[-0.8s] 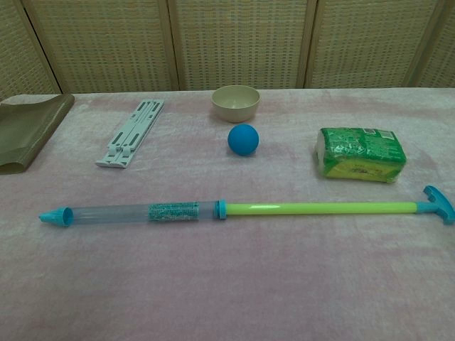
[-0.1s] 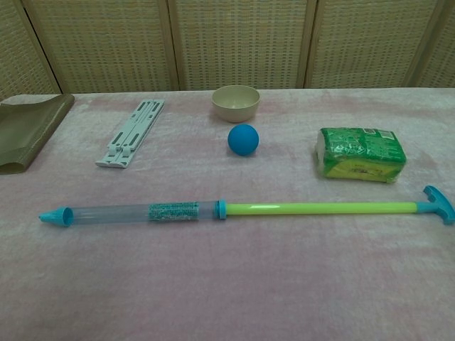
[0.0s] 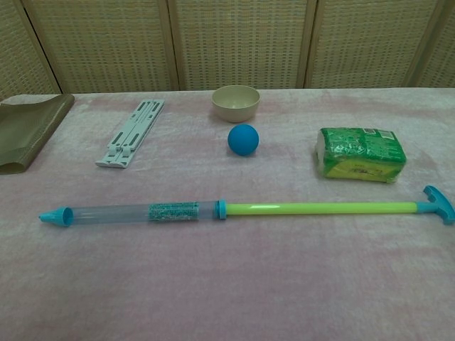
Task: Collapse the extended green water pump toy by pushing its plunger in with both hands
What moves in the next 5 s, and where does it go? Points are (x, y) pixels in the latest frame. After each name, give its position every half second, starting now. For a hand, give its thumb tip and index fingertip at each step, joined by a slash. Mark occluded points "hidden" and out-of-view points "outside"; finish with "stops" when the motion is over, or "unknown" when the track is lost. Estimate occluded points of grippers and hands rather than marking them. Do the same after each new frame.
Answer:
green and blue water pump toy: (245, 210) (245, 210) (245, 210) (245, 210) (246, 210) (247, 210) (241, 205) (229, 190) (232, 180) (234, 181) (236, 183)
right robot hand: outside outside (427, 204)/(416, 180) (414, 211)/(405, 190) (420, 213)/(414, 197) (424, 215)/(421, 203) (421, 202)/(418, 190) (417, 168)/(413, 155) (423, 148)/(419, 135) (425, 150)/(421, 138) (426, 154)/(422, 142)

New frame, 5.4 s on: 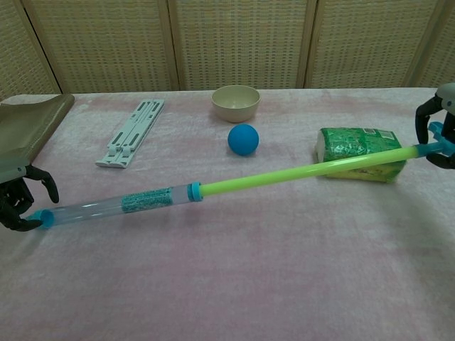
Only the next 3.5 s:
green and blue water pump toy: (238, 184) (237, 182) (235, 167) (230, 172) (224, 180) (219, 188) (221, 234) (226, 290)
left robot hand: (41, 222)/(56, 202) (50, 223)/(60, 208) (53, 201)/(63, 185) (68, 193)/(79, 177) (80, 189)/(91, 173) (87, 191)/(98, 175) (82, 199)/(99, 160) (75, 210)/(100, 141)
right robot hand: (427, 156)/(423, 143) (426, 153)/(422, 141) (416, 151)/(411, 138) (386, 167)/(382, 153) (360, 186)/(356, 171) (343, 200)/(339, 184) (360, 213)/(342, 177) (386, 226)/(349, 165)

